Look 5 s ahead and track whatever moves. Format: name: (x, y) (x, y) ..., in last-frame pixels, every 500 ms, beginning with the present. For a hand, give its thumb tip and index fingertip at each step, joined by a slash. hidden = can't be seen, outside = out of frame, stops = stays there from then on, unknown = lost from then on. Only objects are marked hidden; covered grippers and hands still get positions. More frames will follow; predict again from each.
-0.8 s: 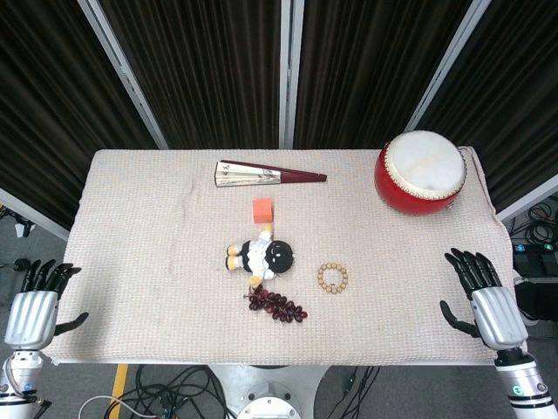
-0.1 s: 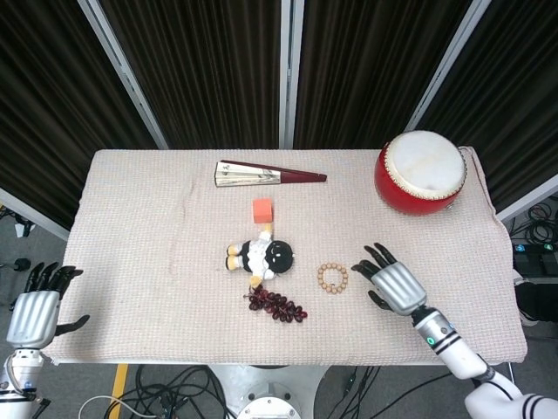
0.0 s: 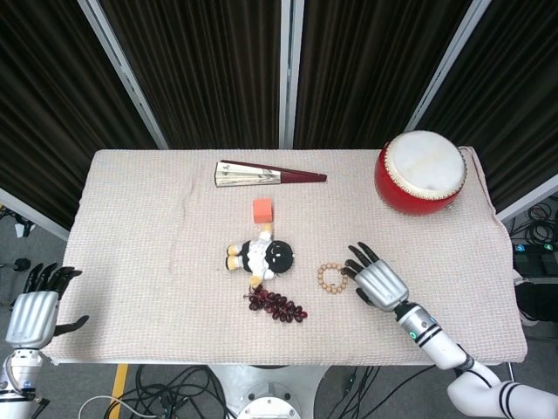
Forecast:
wooden bead bracelet: (332, 278) (332, 278) (332, 278) (332, 275) (344, 259) (353, 251) (348, 252) (337, 251) (327, 248) (320, 247) (316, 246)
right robot hand: (357, 289)/(343, 270) (340, 287)/(326, 274) (340, 287)/(329, 278) (339, 287)/(334, 280) (346, 271)/(339, 266) (345, 256)/(339, 259) (341, 253)/(330, 263) (334, 260)/(316, 267) (325, 255)/(310, 260) (318, 251)/(303, 257) (315, 249)/(299, 256)

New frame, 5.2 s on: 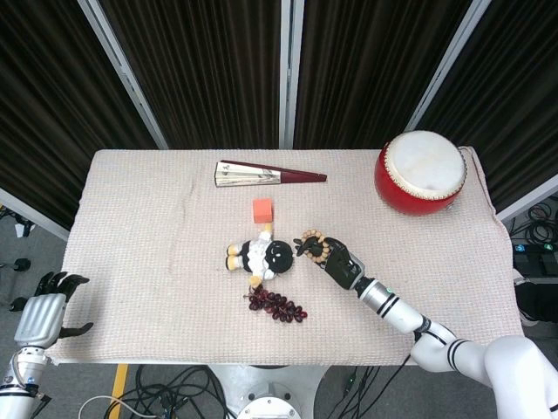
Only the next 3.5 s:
wooden bead bracelet: (315, 246) (314, 247) (317, 247) (318, 247) (327, 248) (349, 250) (358, 257) (358, 267)
right robot hand: (314, 248)/(297, 256) (312, 249)/(297, 257) (314, 250)/(296, 253) (317, 252)/(297, 252) (332, 261)/(308, 259) (342, 272)/(332, 262) (358, 269)/(351, 262) (366, 271)/(360, 261)

